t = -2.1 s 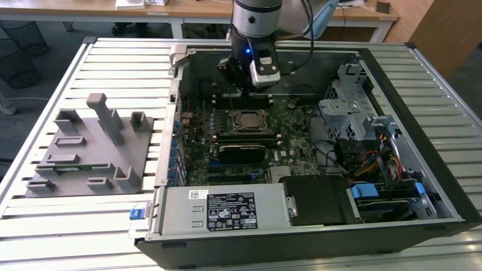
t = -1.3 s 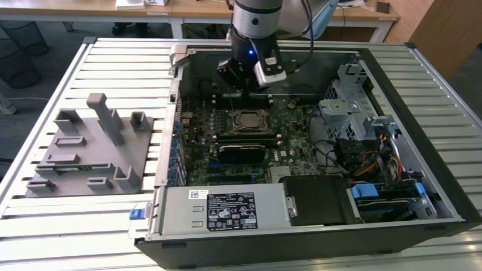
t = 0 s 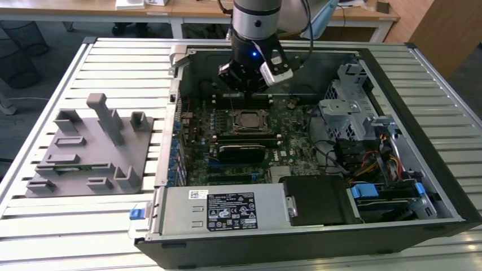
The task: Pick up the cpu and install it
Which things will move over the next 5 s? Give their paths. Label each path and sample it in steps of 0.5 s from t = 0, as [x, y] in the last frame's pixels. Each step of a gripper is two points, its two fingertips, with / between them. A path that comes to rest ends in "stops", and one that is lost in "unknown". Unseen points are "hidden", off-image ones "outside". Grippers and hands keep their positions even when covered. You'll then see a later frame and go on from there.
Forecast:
gripper: [246, 106]/[246, 106] [246, 106]/[246, 106] [244, 107]/[244, 107] [238, 107]/[237, 107] [230, 107]/[230, 107] [227, 106]/[227, 106] [226, 105]/[226, 105] [225, 103]/[225, 103] stops

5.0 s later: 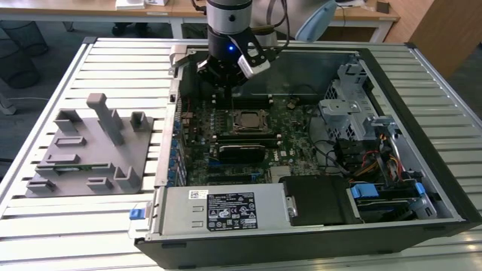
metal CPU socket locking lever: [232, 102] [233, 101] [235, 101] [237, 101] [239, 102] [241, 102] stops
gripper: [227, 101]/[226, 101] [228, 101]/[228, 101] [232, 101]/[232, 101] [235, 101]/[234, 101] [235, 100]/[234, 100] [235, 97]/[234, 97] [236, 98]/[236, 98] [238, 99]/[238, 99] [240, 100]/[240, 100] [242, 102]/[241, 102] [244, 102]/[244, 102]

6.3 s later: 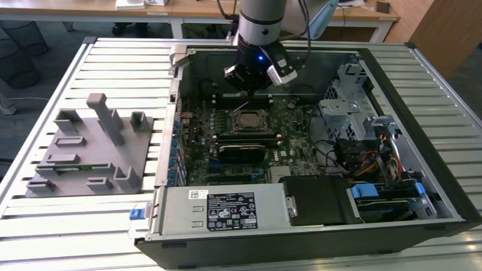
gripper: [248, 103]/[248, 103] [249, 104]/[249, 104] [250, 105]/[250, 105] [251, 107]/[250, 107] [251, 108]/[251, 108] [253, 109]/[252, 109] [253, 111]/[253, 111] stops

